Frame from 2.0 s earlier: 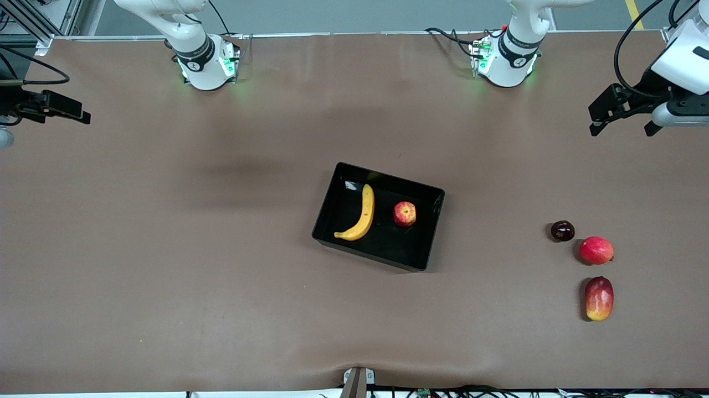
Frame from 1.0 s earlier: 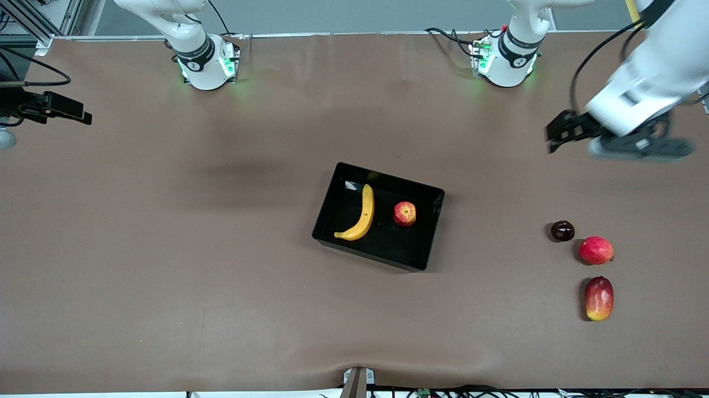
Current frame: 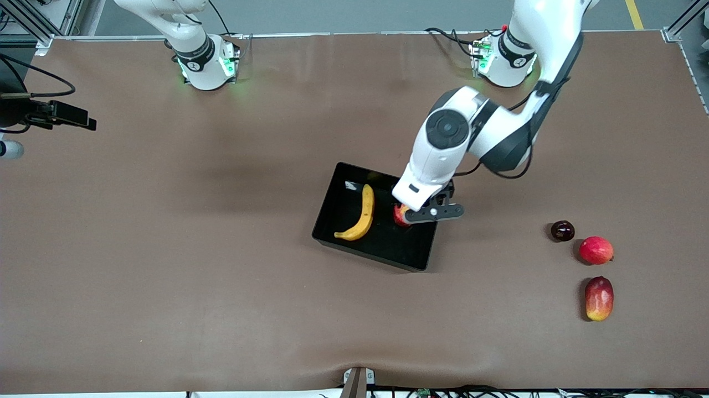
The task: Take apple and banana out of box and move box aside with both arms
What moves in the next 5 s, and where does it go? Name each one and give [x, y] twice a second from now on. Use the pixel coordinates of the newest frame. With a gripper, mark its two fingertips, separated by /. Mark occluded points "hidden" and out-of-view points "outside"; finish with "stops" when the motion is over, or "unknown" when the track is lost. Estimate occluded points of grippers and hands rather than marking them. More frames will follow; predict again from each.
red apple: [405, 213] hidden hidden hidden [445, 242] [524, 263] [547, 277] [561, 285] stops
robot's left gripper: [399, 205]/[432, 201] [390, 212]/[420, 207] [392, 212]/[417, 208] [395, 219]/[415, 217] [431, 233]/[455, 232] [523, 255]/[548, 257] [545, 271]/[568, 273] [552, 278]/[574, 281] [551, 285]/[585, 288] [488, 264]/[523, 265] [379, 216]/[412, 220]
robot's right gripper: [54, 125]/[94, 126] [54, 125]/[94, 126] [54, 125]/[94, 126] [54, 125]/[94, 126] [55, 125]/[95, 126] [61, 129]/[100, 129] [63, 138]/[102, 138] [89, 161]/[125, 161] [99, 166]/[134, 167] [115, 163]/[149, 164] [131, 165]/[166, 166]

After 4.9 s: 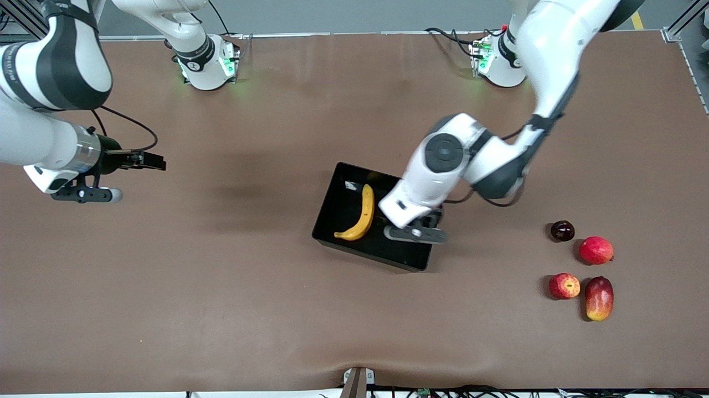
yellow banana: [360, 216] [360, 216] [360, 216] [357, 218] [358, 223] [369, 230] [415, 244] [488, 264] [509, 266] [526, 267] [527, 268]
black box: [379, 217] [379, 217] [379, 217] [379, 217] [378, 218] [378, 219] [378, 219] [378, 219] [365, 221] [352, 224] [304, 220]
robot's left gripper: [388, 221]/[422, 225] [359, 214]/[389, 220] [348, 213]/[376, 218] [354, 215]/[368, 217] [357, 223]/[368, 225] [368, 224]/[379, 225] [410, 240]/[424, 242] [492, 259]/[505, 260] [520, 267]/[532, 268] [526, 268]/[538, 269] [524, 272]/[557, 274]
robot's right gripper: [128, 165]/[162, 166] [145, 166]/[178, 167] [181, 166]/[214, 170] [202, 168]/[234, 174] [218, 168]/[251, 175] [228, 173]/[259, 180] [268, 187]/[298, 194] [311, 194]/[333, 200] [323, 205]/[327, 206] [302, 205]/[304, 206] [246, 205]/[248, 205]

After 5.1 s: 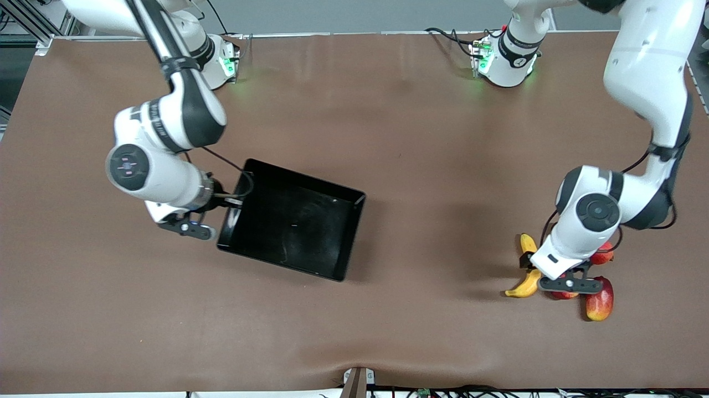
black box: [291, 219] [236, 212] [193, 207] [182, 207] [170, 207] [162, 207] stops
robot's left gripper: [530, 270]/[566, 272] [565, 251]/[608, 248] [582, 215]/[628, 207] [594, 180]/[644, 173] [586, 161]/[636, 156] [578, 161]/[625, 157] [577, 161]/[624, 157] [585, 162]/[632, 157] [584, 153]/[632, 151] [596, 146]/[644, 147] [595, 146]/[643, 147]
robot's right gripper: [233, 203]/[235, 204] [177, 202]/[179, 203] [123, 200]/[125, 200] [99, 203]/[101, 203] [100, 193]/[111, 192] [62, 198]/[90, 193] [32, 204]/[69, 196] [27, 173]/[56, 162] [15, 144]/[54, 135] [20, 130]/[61, 124] [25, 118]/[65, 115]

